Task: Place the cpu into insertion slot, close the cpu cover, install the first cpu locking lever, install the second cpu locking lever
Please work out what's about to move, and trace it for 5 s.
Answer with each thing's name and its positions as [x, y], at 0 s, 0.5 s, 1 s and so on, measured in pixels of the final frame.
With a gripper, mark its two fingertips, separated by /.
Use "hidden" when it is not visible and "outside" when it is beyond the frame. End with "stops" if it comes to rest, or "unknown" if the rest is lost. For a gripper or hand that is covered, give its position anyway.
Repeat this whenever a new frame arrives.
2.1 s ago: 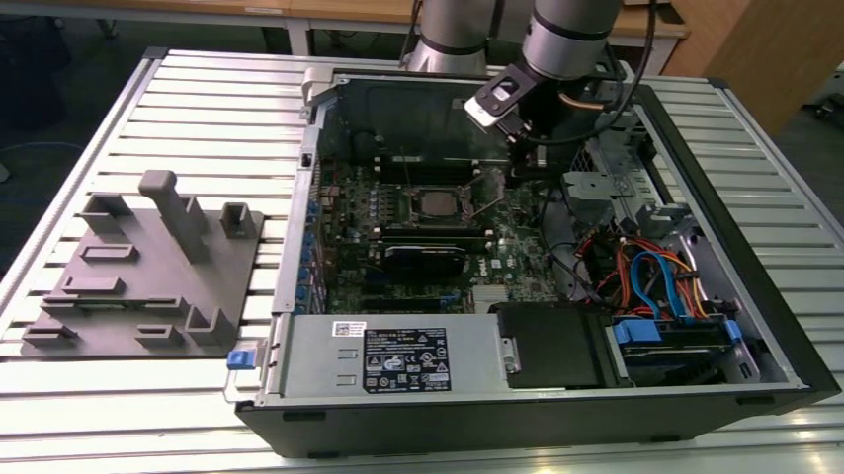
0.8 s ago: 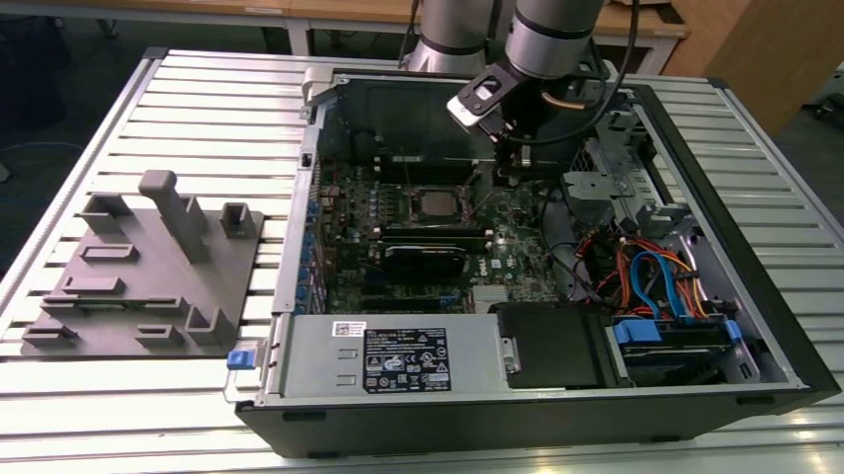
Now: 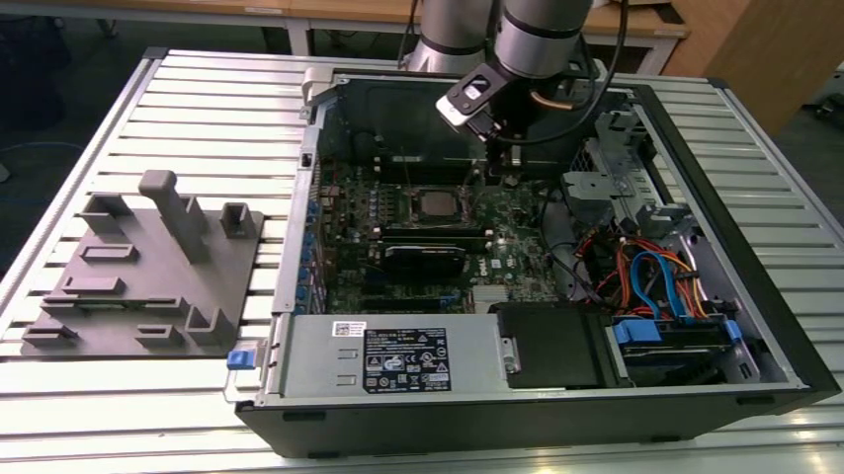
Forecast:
metal cpu locking lever: [477, 198] [476, 197] [474, 197] [472, 196] [470, 197] [467, 198] [462, 199] [458, 202] [454, 205] [450, 209] [448, 212]
gripper: [487, 191]/[487, 191] [481, 191]/[481, 191] [477, 191]/[477, 190] [476, 191]/[476, 190] [473, 191]/[473, 191] [466, 193]/[466, 193] [456, 196]/[456, 196] [446, 199]/[446, 199] [436, 201]/[436, 201] [430, 203]/[430, 203] [427, 205]/[427, 205]

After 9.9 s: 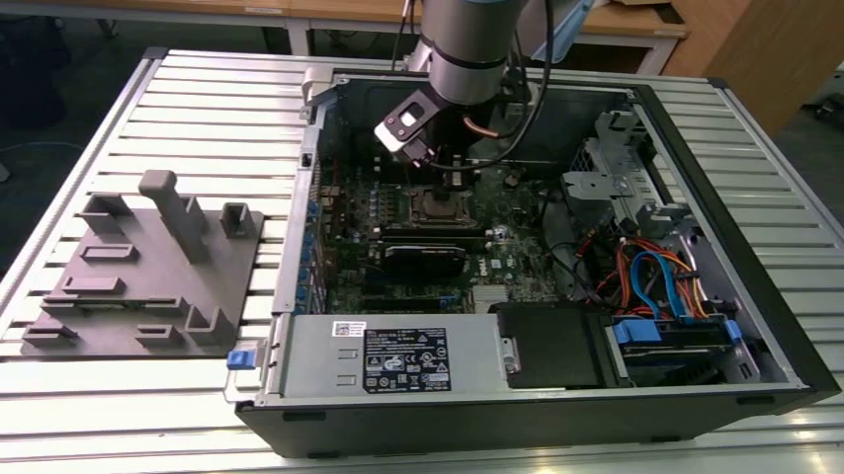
gripper: [439, 206]/[439, 205] [440, 203]/[440, 203] [440, 199]/[440, 199] [441, 194]/[441, 194] [442, 189]/[442, 189] stops

